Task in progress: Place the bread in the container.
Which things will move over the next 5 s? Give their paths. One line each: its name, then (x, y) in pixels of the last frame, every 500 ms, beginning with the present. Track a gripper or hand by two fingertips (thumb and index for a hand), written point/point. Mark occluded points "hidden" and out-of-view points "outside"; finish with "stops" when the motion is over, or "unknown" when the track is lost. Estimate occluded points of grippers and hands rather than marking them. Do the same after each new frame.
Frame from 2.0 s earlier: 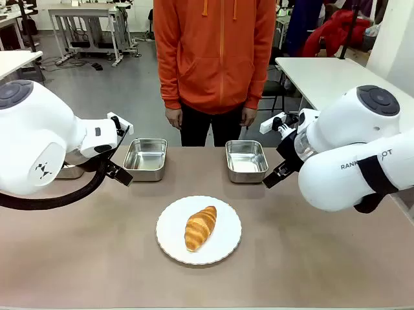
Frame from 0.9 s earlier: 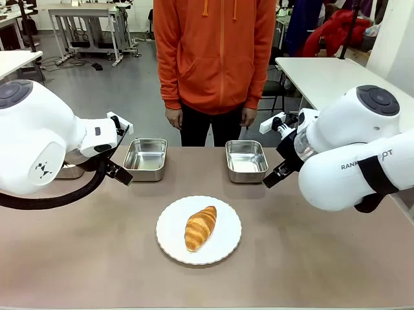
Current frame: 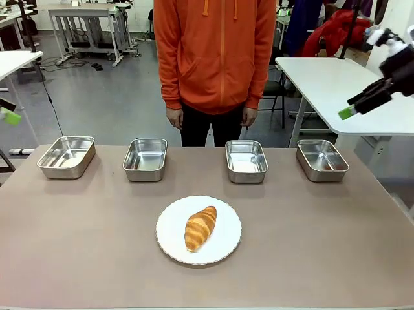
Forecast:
hand on the left: (181, 126)/(180, 130) (180, 126)/(180, 130) (181, 126)/(180, 130) (181, 126)/(180, 130) (181, 126)/(180, 130) (181, 127)/(180, 130) (181, 126)/(180, 130) (181, 126)/(180, 130) (182, 125)/(181, 129) (187, 123)/(187, 127) (193, 122)/(192, 127)
hand on the right: (243, 123)/(241, 126) (243, 123)/(241, 126) (243, 123)/(242, 126) (243, 123)/(242, 126) (243, 123)/(242, 126) (243, 123)/(242, 127) (243, 123)/(241, 126) (246, 124)/(247, 128) (269, 128)/(278, 132) (296, 131)/(312, 136) (298, 133)/(313, 140)
robot's left gripper: (18, 126)/(15, 113) (12, 128)/(12, 115) outside outside stops
robot's right gripper: (349, 105)/(342, 115) (352, 108)/(346, 118) (377, 97)/(373, 104) (388, 87)/(386, 91) stops

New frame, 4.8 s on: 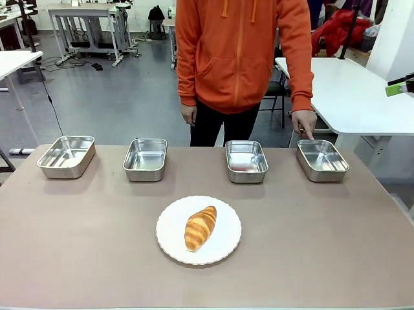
hand on the left: (194, 122)/(193, 127) (191, 123)/(191, 128) (188, 124)/(188, 128) (182, 125)/(182, 129) (174, 125)/(175, 129) (175, 124)/(175, 128) (176, 123)/(176, 127) (178, 124)/(178, 128) stops
robot's right gripper: (388, 87)/(386, 91) (388, 87)/(386, 91) (388, 87)/(386, 91) (363, 68)/(353, 70) (287, 114)/(262, 117) (236, 159)/(204, 159) (233, 163)/(200, 162) (230, 176)/(195, 172) (228, 218)/(194, 205) (217, 233)/(185, 219) (215, 235)/(185, 221)

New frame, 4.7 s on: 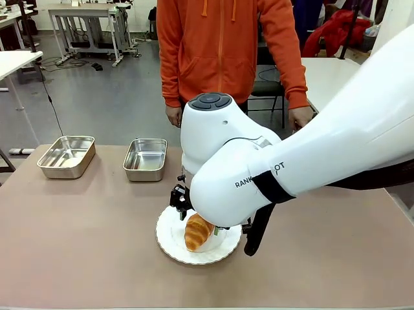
golden croissant: (200, 227) (199, 228) (198, 228) (199, 222) (200, 208) (226, 170) (283, 146) (299, 143) (315, 136) (331, 137) (327, 151)
robot's right gripper: (215, 234)/(185, 219) (214, 238)/(185, 223) (209, 240)/(189, 230) (204, 238)/(190, 232) (203, 235)/(190, 230) (227, 174)/(212, 168) (287, 146)/(272, 145) (302, 149)/(287, 148) (314, 140)/(300, 139) (332, 140)/(320, 140) (330, 154)/(317, 154)

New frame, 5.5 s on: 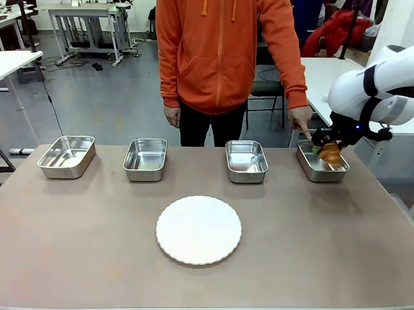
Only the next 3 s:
golden croissant: (329, 152) (320, 158) (317, 161) stops
hand on the right: (294, 129)/(311, 139) (294, 129)/(311, 139) (294, 129)/(310, 139) (272, 128)/(281, 136) (254, 124)/(256, 128) (249, 122)/(250, 125) (245, 123)/(245, 125)
robot's right gripper: (335, 153)/(315, 152) (338, 152)/(314, 150) (337, 152)/(313, 150) (338, 151)/(313, 150) (350, 142)/(321, 138) (344, 154)/(312, 153) (340, 157)/(308, 156)

